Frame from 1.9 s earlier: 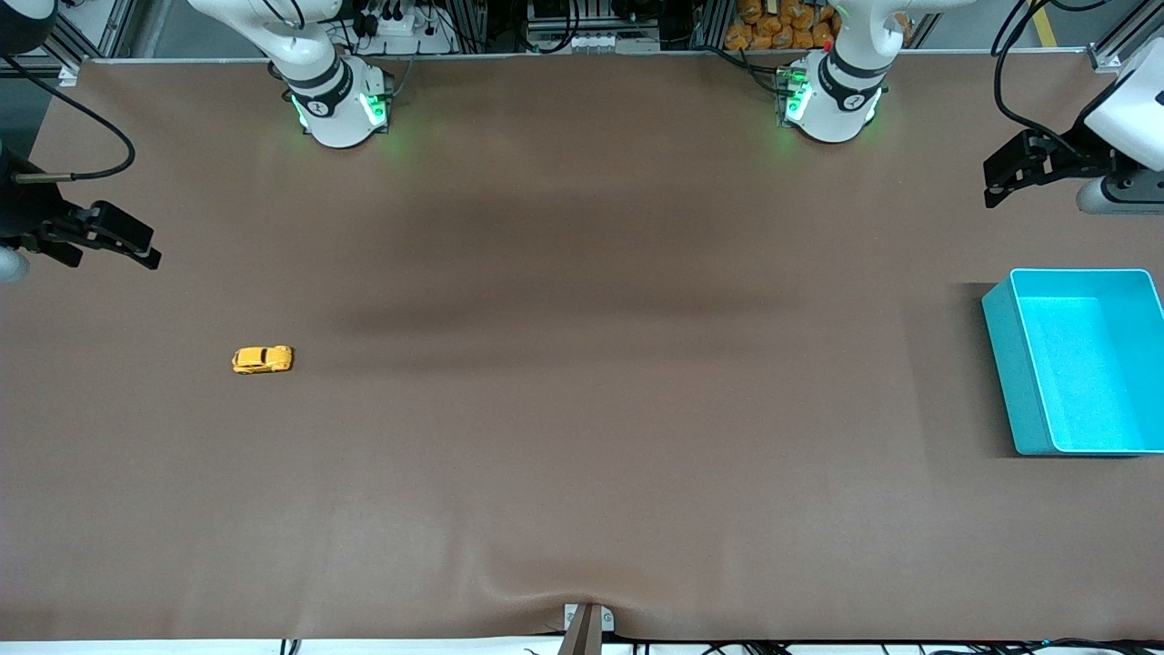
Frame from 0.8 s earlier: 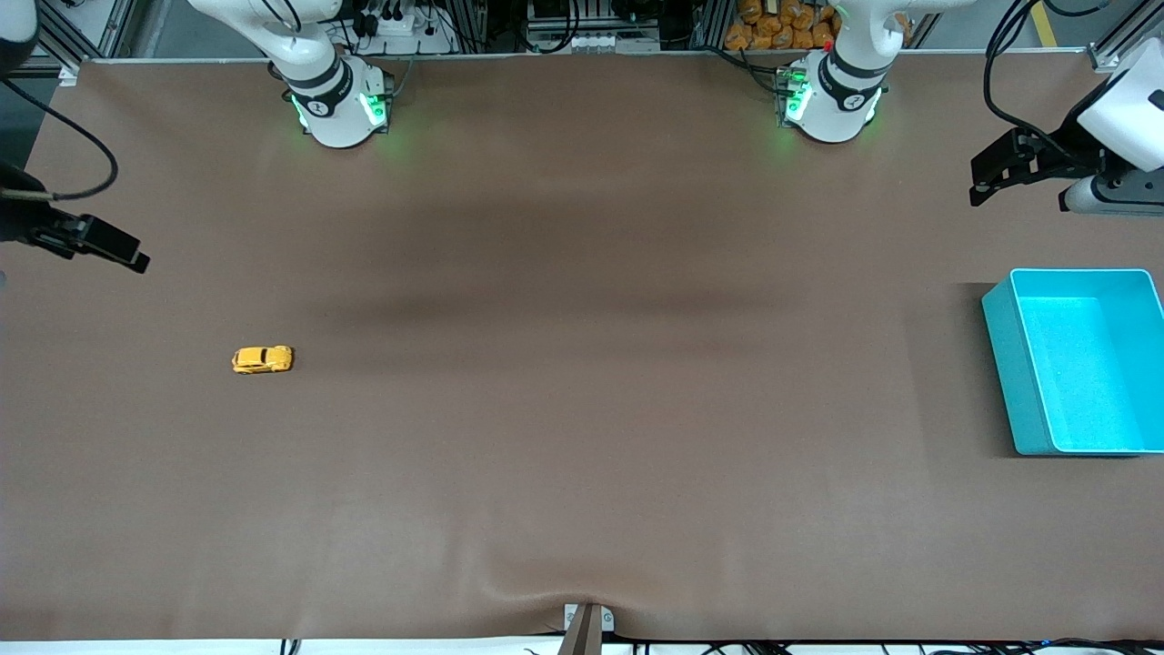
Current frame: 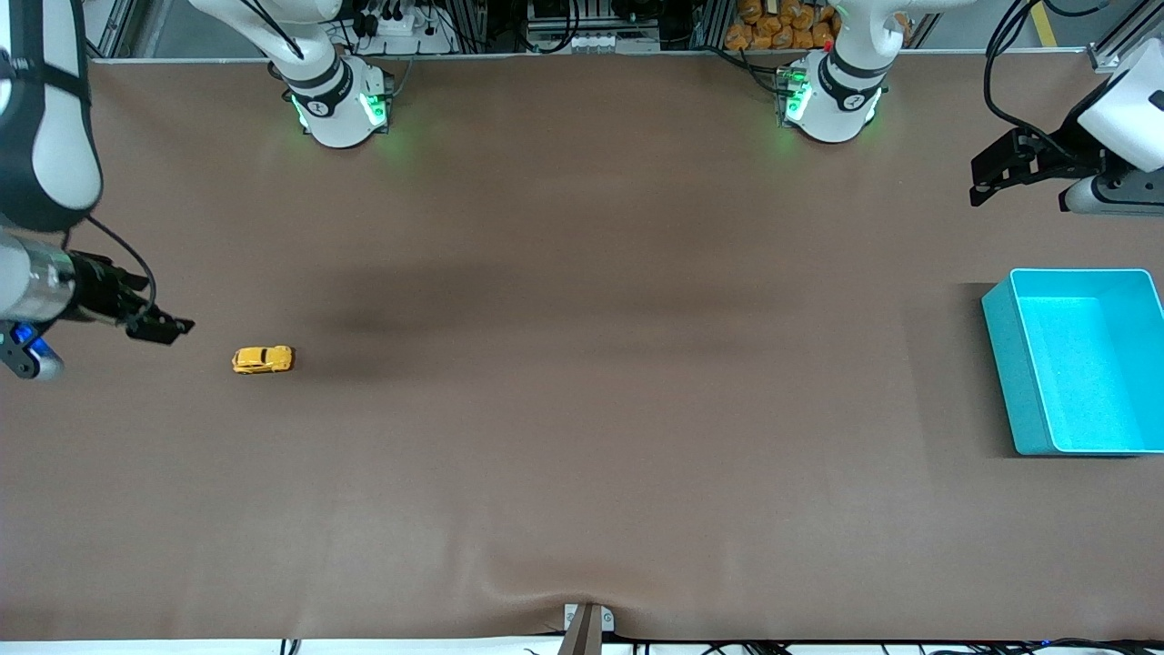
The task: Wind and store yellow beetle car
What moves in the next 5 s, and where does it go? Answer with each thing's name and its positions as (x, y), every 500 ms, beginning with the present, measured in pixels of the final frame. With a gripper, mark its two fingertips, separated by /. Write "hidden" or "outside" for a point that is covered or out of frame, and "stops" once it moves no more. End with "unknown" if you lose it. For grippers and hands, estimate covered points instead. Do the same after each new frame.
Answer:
robot's right gripper: (148, 285)/(188, 325) (176, 305)/(188, 360) (198, 323)/(192, 378) (240, 330)/(231, 380) (254, 329)/(245, 376) (257, 330)/(249, 373) (259, 338)/(251, 377) (260, 348)/(255, 369) (261, 348)/(257, 369) (263, 348)/(258, 370) (253, 349)/(248, 371)

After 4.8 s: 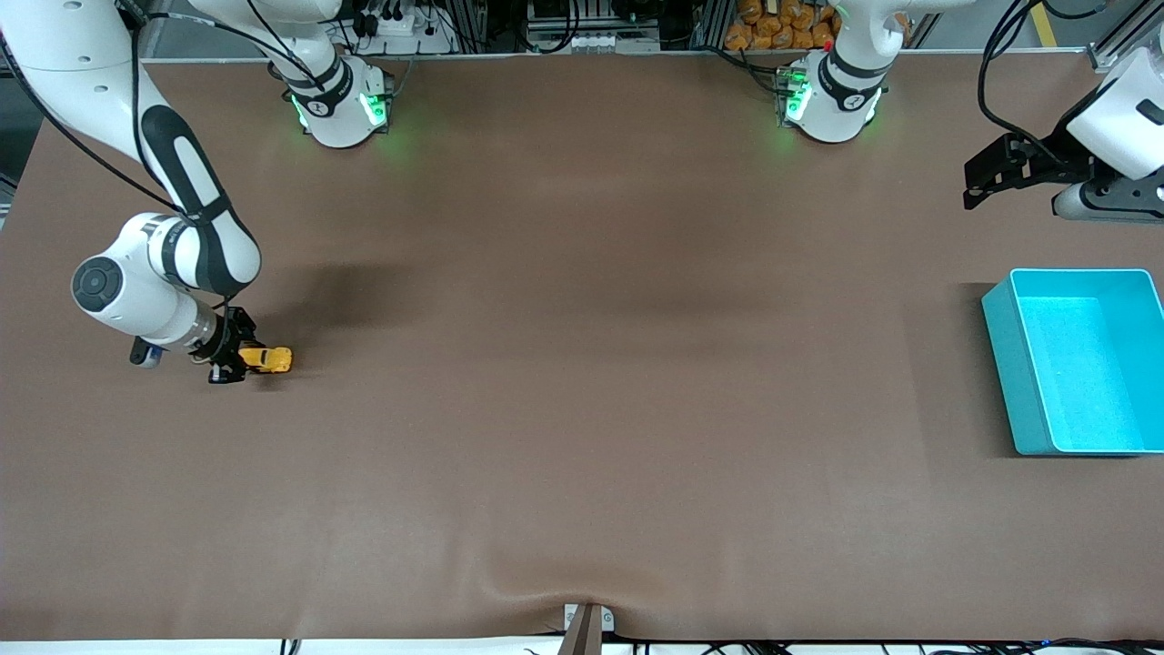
yellow beetle toy car: (262, 360) (245, 361) (228, 361) (211, 362) (194, 362) (178, 363) (165, 364) (222, 366) (384, 371) (672, 369) (901, 351)
robot's right gripper: (260, 349)/(255, 370) (245, 350)/(240, 371) (225, 351)/(219, 372) (207, 351)/(202, 373) (188, 352)/(183, 373) (169, 353)/(163, 374) (160, 352)/(155, 374) (141, 320)/(136, 367) (101, 306)/(97, 359) (91, 311)/(91, 368) (75, 311)/(84, 367)

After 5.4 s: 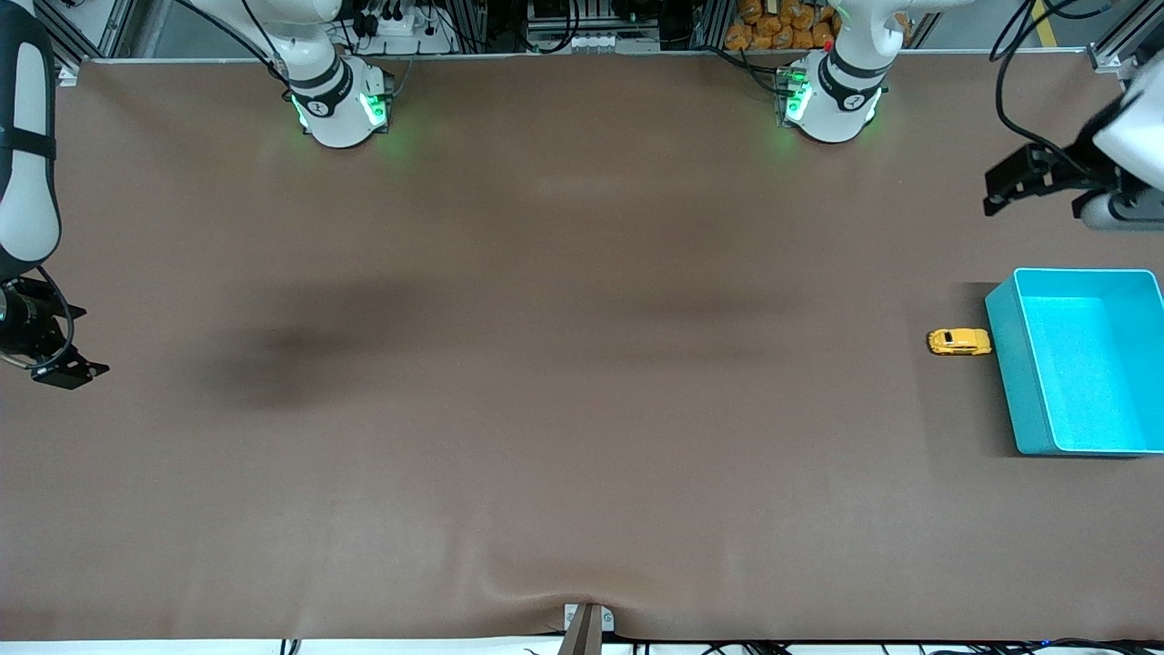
robot's left gripper: (990, 209)/(1070, 211) (1019, 269)/(1089, 262) (1009, 299)/(1067, 276) (993, 311)/(1039, 276) (1007, 317)/(1039, 273) (1019, 328)/(1030, 279) (1013, 334)/(1009, 286) (995, 338)/(990, 291) (980, 346)/(976, 301) (976, 354)/(970, 310) (962, 358)/(957, 322)
robot's right gripper: (81, 317)/(102, 369) (65, 310)/(105, 351) (104, 294)/(155, 327) (147, 301)/(201, 327) (64, 272)/(134, 275) (47, 242)/(117, 240) (62, 244)/(131, 241) (66, 247)/(135, 244) (62, 250)/(132, 247) (53, 252)/(126, 246) (50, 250)/(123, 243)

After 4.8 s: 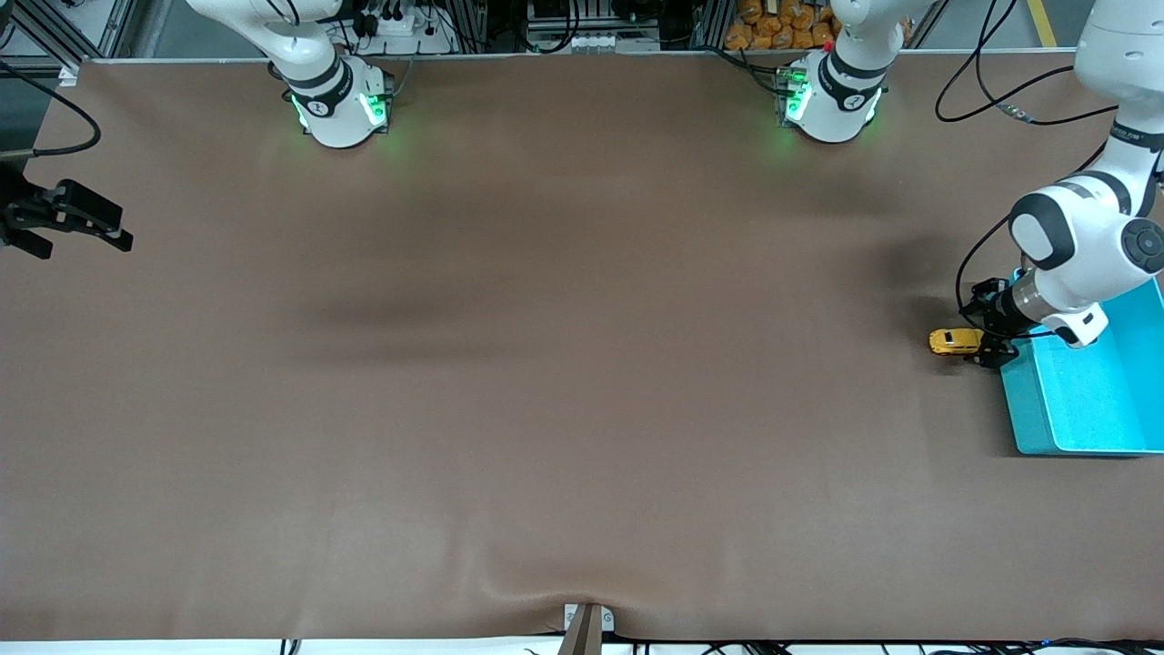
yellow beetle toy car: (960, 342) (965, 339) (969, 337) (1003, 321) (1071, 314) (1130, 310) (1128, 325) (1118, 342) (1097, 353) (1086, 362) (1082, 366)
robot's left gripper: (969, 358)/(964, 315) (959, 354)/(955, 331) (966, 351)/(964, 327) (998, 336)/(1003, 312) (1060, 327)/(1070, 305) (1118, 317)/(1135, 300) (1114, 336)/(1138, 326) (1098, 344)/(1123, 339) (1077, 354)/(1102, 351) (1070, 360)/(1095, 358) (1092, 375)/(1144, 372)

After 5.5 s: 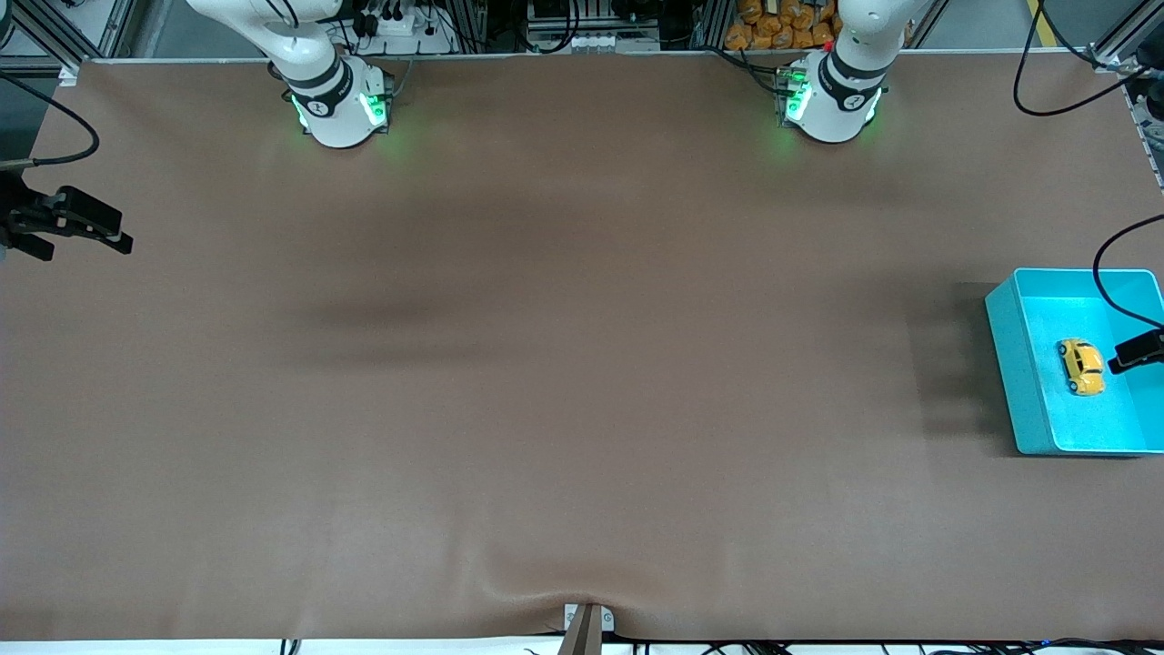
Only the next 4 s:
robot's left gripper: (1115, 369)/outside (1052, 364)/(1116, 354) (1013, 283)/(1088, 272) (1006, 225)/(1085, 216) (1012, 204)/(1092, 197) (978, 211)/(1056, 208) stops

